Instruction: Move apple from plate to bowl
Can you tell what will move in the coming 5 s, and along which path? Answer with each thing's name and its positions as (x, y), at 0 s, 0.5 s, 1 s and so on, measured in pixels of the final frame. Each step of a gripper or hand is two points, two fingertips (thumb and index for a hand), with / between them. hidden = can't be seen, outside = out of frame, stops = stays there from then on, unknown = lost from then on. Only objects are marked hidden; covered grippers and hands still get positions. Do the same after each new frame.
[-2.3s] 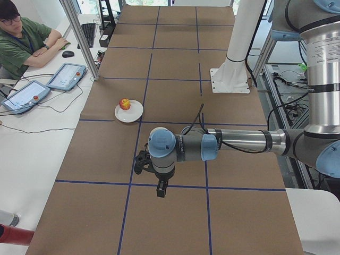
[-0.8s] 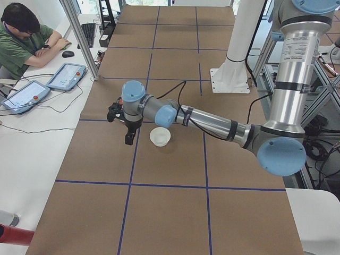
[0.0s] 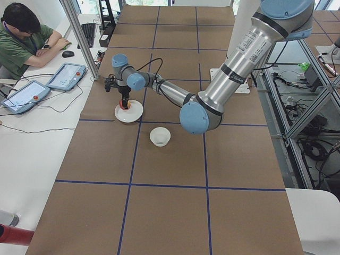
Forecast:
red-yellow apple: (125, 104) (125, 104) (125, 104) (125, 104) (125, 104) (125, 101) (126, 98) (134, 106) (145, 118) (156, 129) (157, 131)
robot gripper: (125, 108)/(125, 104) (124, 108)/(125, 103) (124, 107)/(125, 103) (124, 109)/(125, 104) (125, 110)/(125, 105) (125, 107)/(126, 101) (126, 104)/(126, 98) (135, 112)/(136, 107) (146, 125)/(147, 119) (157, 136)/(158, 130) (158, 138)/(160, 131)
human hand on the left: (38, 51)/(36, 55) (38, 51)/(36, 55) (38, 51)/(36, 55) (38, 51)/(36, 55) (38, 49)/(36, 53) (38, 40)/(36, 44) (37, 31)/(36, 34) (37, 29)/(35, 30) (36, 29)/(33, 28) (35, 28)/(32, 25) (38, 23)/(34, 19)

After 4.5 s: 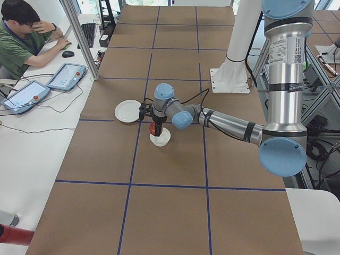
red-yellow apple: (156, 129) (157, 131) (158, 133) (159, 134) (159, 135) (159, 135) (159, 136) (159, 137) hidden hidden hidden
robot gripper: (157, 136)/(158, 130) (158, 138)/(159, 131) (159, 140)/(161, 133) (160, 141)/(161, 134) (161, 141)/(162, 134) (161, 140)/(162, 134) (162, 139)/(163, 134) (161, 147)/(162, 141) (160, 163)/(161, 157) (158, 179)/(160, 173) (158, 187)/(159, 181)
human hand on the left: (35, 29)/(32, 25) (37, 23)/(34, 19) (40, 18)/(37, 13) (41, 14)/(38, 9) (39, 14)/(36, 9) (39, 14)/(35, 9) (38, 14)/(34, 9) (38, 14)/(34, 8) outside outside outside

